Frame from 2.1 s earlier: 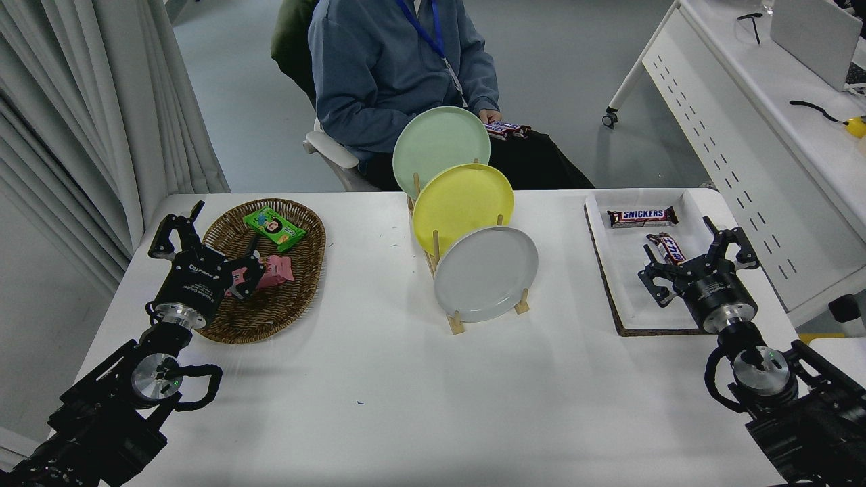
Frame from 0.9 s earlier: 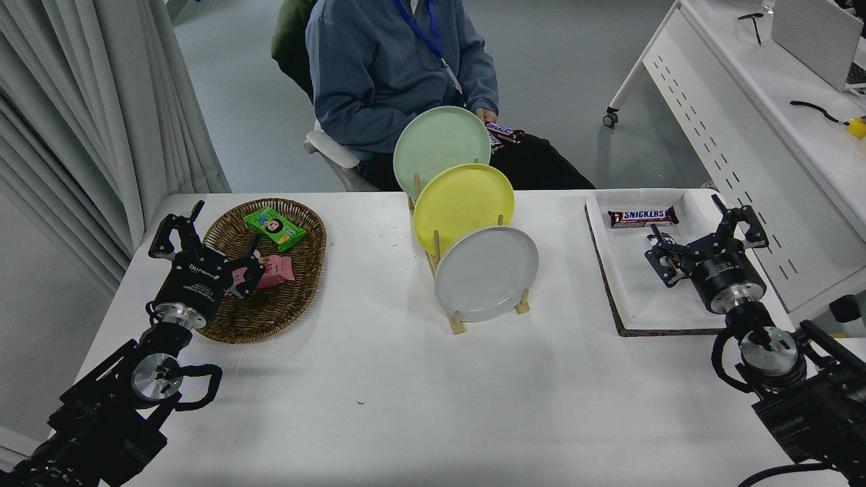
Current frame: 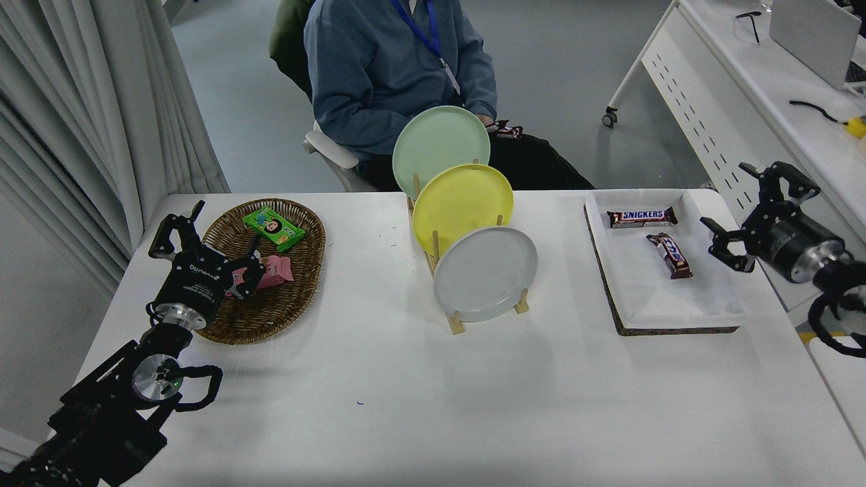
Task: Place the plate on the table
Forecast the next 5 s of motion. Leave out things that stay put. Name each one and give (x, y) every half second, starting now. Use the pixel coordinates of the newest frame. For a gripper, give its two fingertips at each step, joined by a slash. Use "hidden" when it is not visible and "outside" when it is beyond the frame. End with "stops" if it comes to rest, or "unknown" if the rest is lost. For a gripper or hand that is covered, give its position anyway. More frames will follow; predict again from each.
robot's right gripper: (754, 164)/(717, 214) (734, 171)/(718, 226) (661, 185)/(658, 239) (596, 171)/(596, 226) (567, 182)/(557, 238) (541, 192)/(527, 247) (525, 192)/(511, 236) (500, 206)/(492, 235) (489, 216)/(483, 236) (493, 217)/(490, 229) (498, 217)/(494, 227)

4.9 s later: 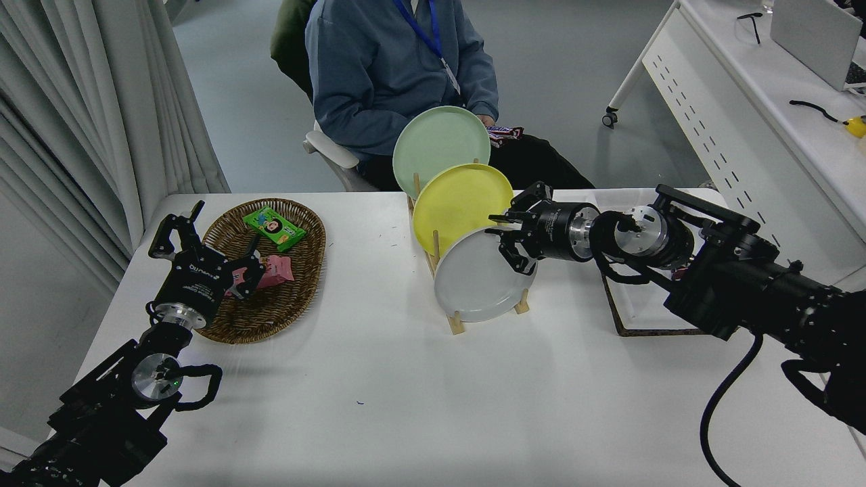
grey plate: (486, 273) (481, 272) (477, 262) (487, 216) (481, 142) (429, 204) (387, 321) (381, 348) (399, 365) (405, 385) (407, 397)
robot's right gripper: (497, 217)/(493, 228) (500, 217)/(498, 223) (500, 219)/(500, 219) (523, 158)/(523, 158) (522, 77)/(522, 77) (462, 154)/(462, 154) (426, 270)/(426, 270) (431, 310)/(431, 310) (451, 334)/(451, 334) (456, 355)/(456, 355) (458, 369)/(458, 369)

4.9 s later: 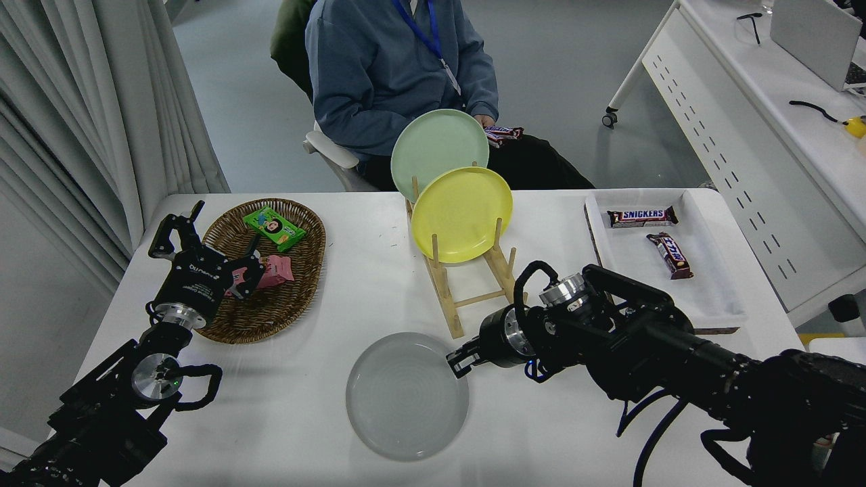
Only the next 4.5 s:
robot's right gripper: (458, 367)/(458, 367) (457, 371)/(457, 371) (468, 367)/(448, 380) (442, 316)/(406, 351) (398, 231)/(381, 290) (494, 120)/(466, 179) (632, 138)/(587, 185) (687, 193)/(630, 218) (688, 210)/(631, 230) (667, 213)/(612, 235)

